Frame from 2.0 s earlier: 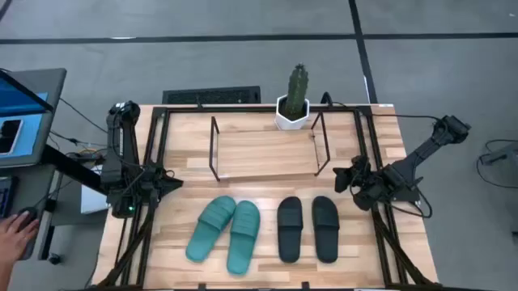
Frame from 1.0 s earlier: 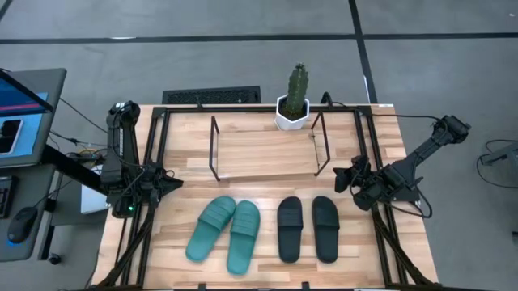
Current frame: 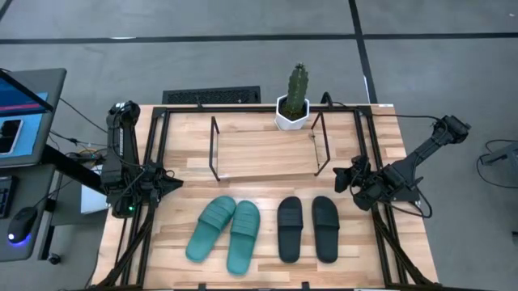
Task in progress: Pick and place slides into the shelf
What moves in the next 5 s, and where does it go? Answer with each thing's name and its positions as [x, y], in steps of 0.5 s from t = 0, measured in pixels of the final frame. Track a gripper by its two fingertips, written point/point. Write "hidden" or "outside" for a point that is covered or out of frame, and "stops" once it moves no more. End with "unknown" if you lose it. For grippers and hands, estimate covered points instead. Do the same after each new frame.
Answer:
robot's left gripper: [184, 183]/[184, 185] [183, 181]/[183, 183] [182, 180]/[181, 182] [188, 198]/[187, 200] [206, 236]/[206, 237] [197, 235]/[198, 238] [183, 245]/[184, 247] [193, 248]/[195, 250] [193, 254]/[197, 257] [193, 243]/[201, 249] [194, 250]/[200, 256]

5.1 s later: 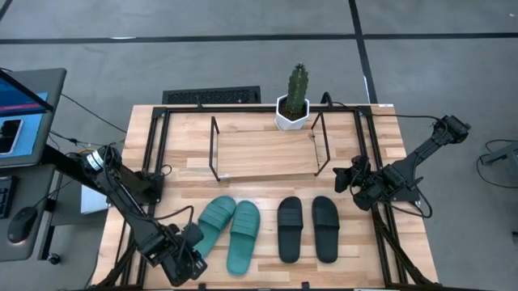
robot's left gripper: [192, 252]/[198, 259] [197, 248]/[199, 257] [189, 251]/[184, 260] [195, 254]/[190, 262] [196, 257]/[191, 265] [196, 257]/[191, 265] [198, 255]/[194, 263] [200, 255]/[198, 261] [199, 258]/[198, 259] stops

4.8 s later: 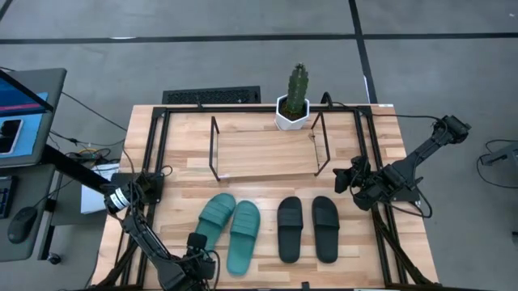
teal slide sandal: [212, 226] [209, 231] [216, 221] [223, 204] [230, 183] [237, 161] [236, 152] [230, 153] stops
robot's left gripper: [199, 256]/[199, 257] [198, 261]/[198, 261] [205, 250]/[205, 251] [227, 231]/[227, 232] [244, 195]/[244, 195] [244, 179]/[244, 179] [240, 178]/[240, 178] [231, 180]/[231, 180] [230, 177]/[230, 177] stops

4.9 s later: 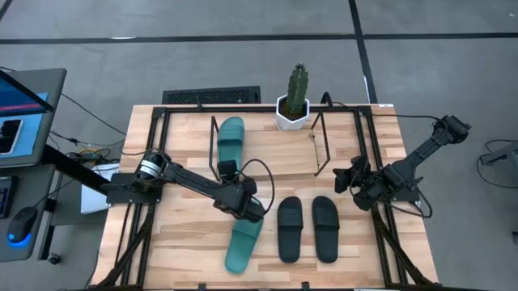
robot's left gripper: [231, 175]/[232, 175] [225, 178]/[225, 178] [227, 179]/[227, 180] [226, 174]/[227, 181] [220, 175]/[221, 185] [227, 182]/[225, 192] [224, 206]/[219, 218] [236, 218]/[231, 230] [246, 225]/[242, 238] [250, 232]/[247, 244] [248, 225]/[245, 237]

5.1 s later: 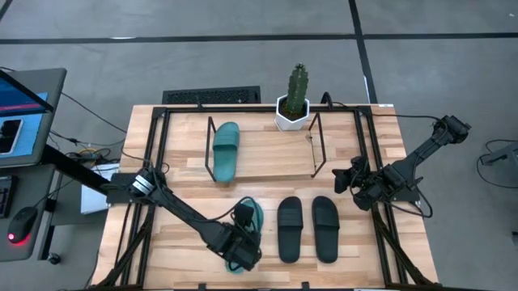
teal slide sandal: [244, 236] [244, 236] [244, 236] [244, 236] [244, 237] [246, 245] [251, 233] [254, 200] [258, 170] [260, 159] [257, 162]
robot's left gripper: [248, 223]/[244, 234] [248, 222]/[245, 234] [250, 222]/[247, 234] [245, 223]/[242, 235] [243, 231]/[243, 232] [245, 233]/[245, 233] [252, 218]/[252, 218] [252, 181]/[252, 181] [254, 152]/[254, 152] [261, 142]/[261, 142] [255, 146]/[255, 147]

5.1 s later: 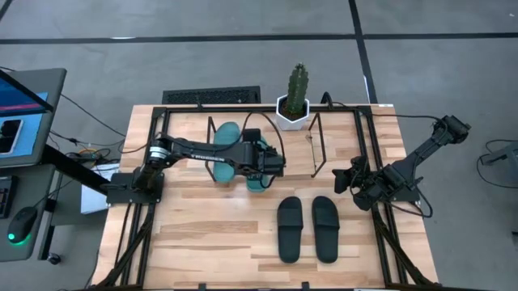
robot's left gripper: [255, 148]/[255, 148] [253, 148]/[253, 148] [252, 147]/[252, 147] [251, 145]/[251, 145] [251, 147]/[251, 148] [251, 149]/[251, 150] [251, 149]/[251, 151] [250, 146]/[250, 152] [250, 150]/[250, 156] [237, 160]/[236, 167] [233, 181]/[236, 189]

